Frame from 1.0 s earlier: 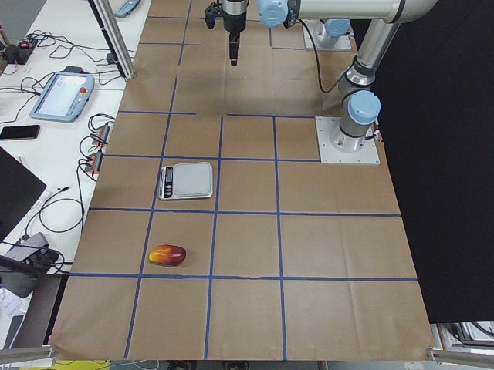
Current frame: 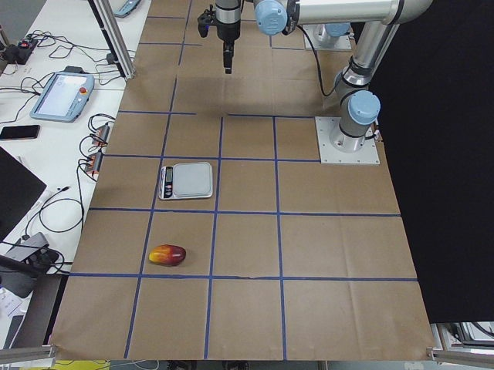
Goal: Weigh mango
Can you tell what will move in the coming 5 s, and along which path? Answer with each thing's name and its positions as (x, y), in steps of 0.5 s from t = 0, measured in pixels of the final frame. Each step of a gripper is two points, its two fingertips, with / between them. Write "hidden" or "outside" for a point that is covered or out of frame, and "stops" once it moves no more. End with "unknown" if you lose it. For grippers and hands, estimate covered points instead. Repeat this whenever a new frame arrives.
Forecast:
black robot gripper: (228, 73)/(228, 70) (207, 129)/(207, 125) (197, 185)/(196, 172) (189, 241)/(186, 217) (186, 274)/(182, 244) (184, 278)/(180, 249) (182, 283)/(178, 253) (176, 281)/(176, 252) (173, 279)/(174, 252) (173, 278)/(173, 254) (172, 273)/(172, 251)

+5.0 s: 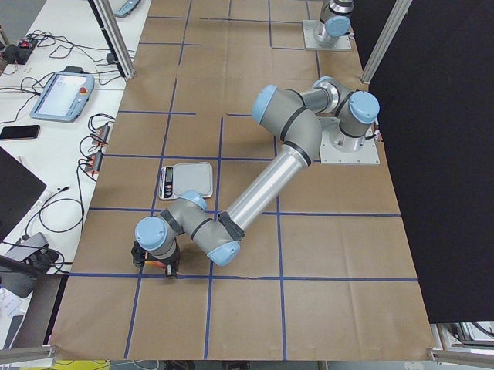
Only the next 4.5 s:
red-yellow mango: (163, 259) (158, 228) (161, 194) (174, 175) (182, 173) (190, 171) stops
black robot gripper: (172, 276)/(173, 254) (169, 244)/(168, 223) (173, 209)/(171, 189) (186, 188)/(182, 169) (194, 184)/(190, 166) (202, 179)/(198, 162) (208, 160)/(203, 140) (219, 127)/(215, 107) (234, 87)/(230, 68) (242, 66)/(238, 48)

